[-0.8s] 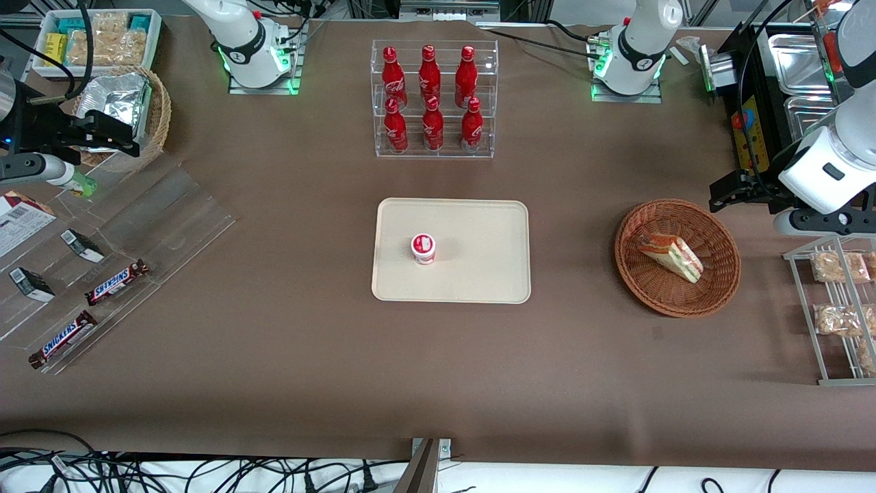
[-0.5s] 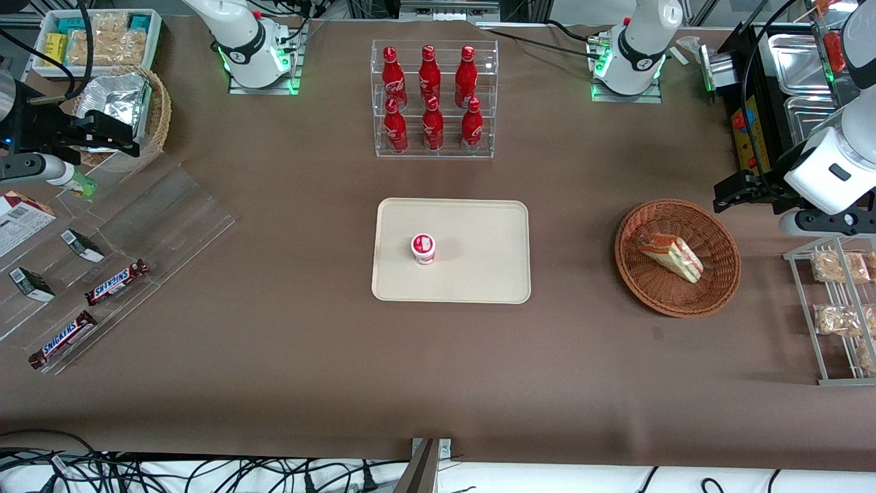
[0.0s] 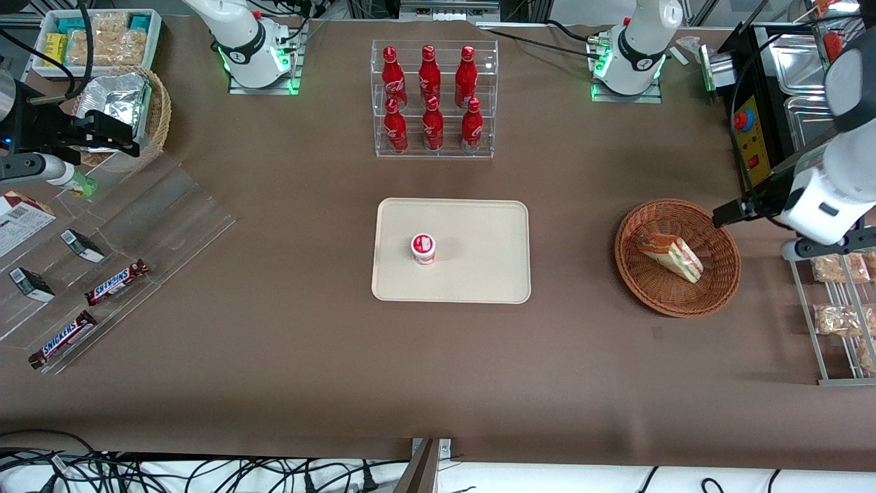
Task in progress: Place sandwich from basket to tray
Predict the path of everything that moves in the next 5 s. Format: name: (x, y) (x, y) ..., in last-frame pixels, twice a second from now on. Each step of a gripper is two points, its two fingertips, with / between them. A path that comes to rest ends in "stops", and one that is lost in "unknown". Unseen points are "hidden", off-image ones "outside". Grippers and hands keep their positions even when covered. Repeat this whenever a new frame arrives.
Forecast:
wrapped triangular sandwich: (672, 256) (672, 256) (672, 256) (672, 256) (672, 256) (677, 255) (696, 250) (694, 240) (619, 227) (549, 238) (511, 242)
gripper: (717, 222)/(766, 213) (695, 249)/(730, 227) (679, 259)/(706, 233) (665, 266)/(690, 240) (661, 265)/(681, 243) (671, 260)/(680, 251) (700, 246)/(707, 241) (699, 233)/(708, 230) (618, 218)/(628, 218) (545, 220)/(554, 221) (505, 224)/(513, 225)

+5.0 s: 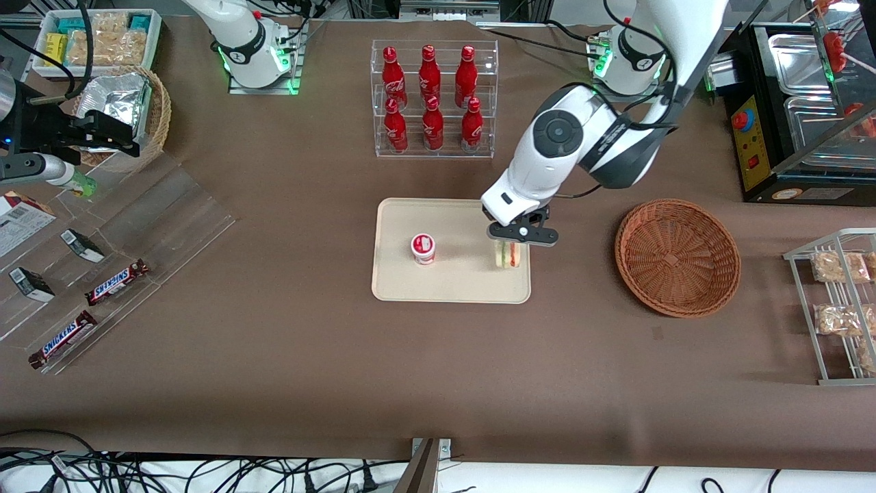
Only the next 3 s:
gripper: (503, 225)/(511, 226) (490, 234)/(497, 235) (485, 236)/(499, 237) (486, 244)/(527, 243) (544, 238)/(590, 225) (613, 228)/(660, 209) (703, 214)/(753, 204)

